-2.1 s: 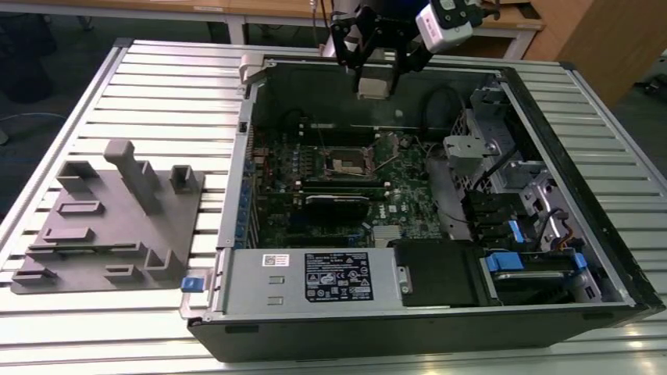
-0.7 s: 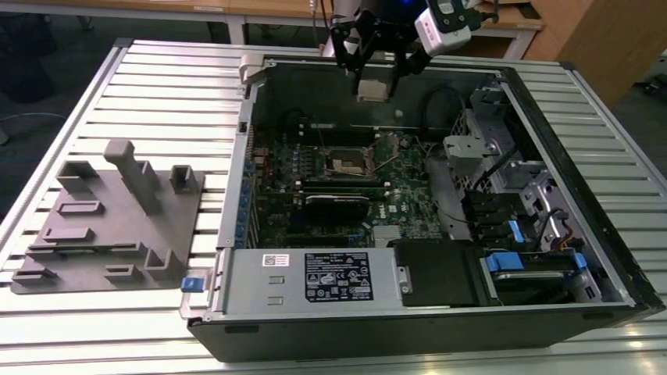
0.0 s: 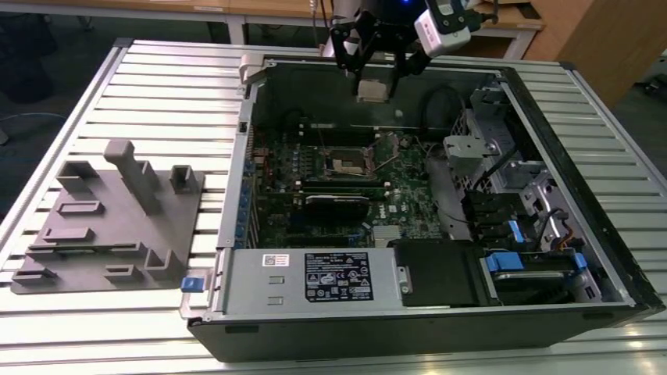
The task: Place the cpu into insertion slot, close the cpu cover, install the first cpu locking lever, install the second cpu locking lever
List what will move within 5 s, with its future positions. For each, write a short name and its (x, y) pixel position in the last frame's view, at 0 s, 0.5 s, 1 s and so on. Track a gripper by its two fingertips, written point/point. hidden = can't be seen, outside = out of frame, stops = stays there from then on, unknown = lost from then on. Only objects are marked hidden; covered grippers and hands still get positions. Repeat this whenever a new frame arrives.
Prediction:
silver cpu chip: (372, 92) (372, 93) (372, 95) (372, 96) (372, 96) (372, 96) (371, 99) (369, 103) (365, 107) (361, 111) (358, 115)
gripper: (388, 92)/(357, 90) (388, 94)/(357, 91) (388, 96)/(357, 94) (388, 96)/(357, 94) (388, 96)/(357, 94) (388, 97)/(357, 95) (387, 99)/(357, 97) (386, 102)/(356, 100) (383, 106)/(353, 105) (379, 110)/(349, 110) (373, 115)/(344, 114)

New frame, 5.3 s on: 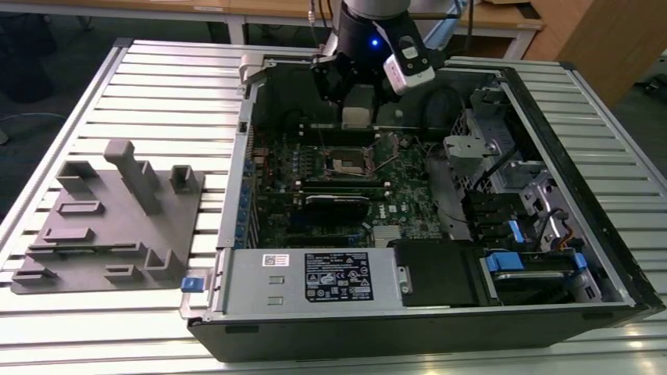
silver cpu chip: (355, 118) (355, 121) (354, 124) (354, 127) (353, 130) (353, 131) stops
gripper: (371, 118)/(342, 117) (370, 122)/(341, 122) (369, 126)/(340, 126) (369, 126)/(340, 126) (368, 129)/(340, 129) (367, 133)/(340, 132) stops

